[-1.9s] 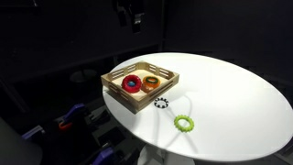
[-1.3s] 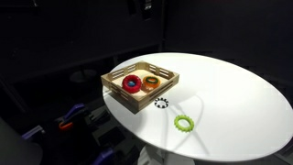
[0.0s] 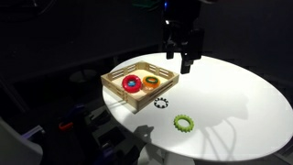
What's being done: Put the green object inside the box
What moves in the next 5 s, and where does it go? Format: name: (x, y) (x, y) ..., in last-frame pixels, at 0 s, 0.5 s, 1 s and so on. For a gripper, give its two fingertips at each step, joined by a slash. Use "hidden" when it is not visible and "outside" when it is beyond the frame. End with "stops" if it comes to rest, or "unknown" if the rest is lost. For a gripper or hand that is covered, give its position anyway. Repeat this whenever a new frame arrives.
gripper: (184, 74)/(170, 60) (183, 84)/(170, 69) (183, 84)/(170, 69) (182, 95)/(172, 79) (187, 110)/(176, 93) (194, 118)/(181, 101) (194, 119)/(181, 102) (194, 122)/(181, 105) (193, 127)/(180, 109) (192, 132)/(180, 113) (191, 135)/(180, 117)

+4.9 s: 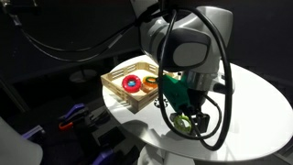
light green spiky ring: (184, 123) (185, 122) (182, 110) (178, 99) (174, 88) (174, 89) (167, 83) (155, 76) (148, 76) (145, 83) (145, 93)
gripper: (191, 135)/(179, 116) (191, 131)/(181, 116) (186, 118)/(178, 105) (180, 103)/(172, 90) (179, 96)/(171, 84) (178, 96)/(170, 85) (171, 90)/(163, 80) (160, 82)/(152, 73) (152, 79)/(144, 71) (149, 82)/(140, 75) (150, 83)/(139, 74)

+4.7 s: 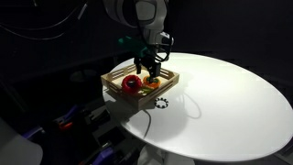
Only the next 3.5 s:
gripper: (150, 83)/(139, 75) (151, 83)/(139, 74) (152, 78)/(140, 69) (160, 67)/(147, 59) (163, 54)/(149, 46) (170, 34)/(152, 30) (179, 8)/(158, 8) unknown

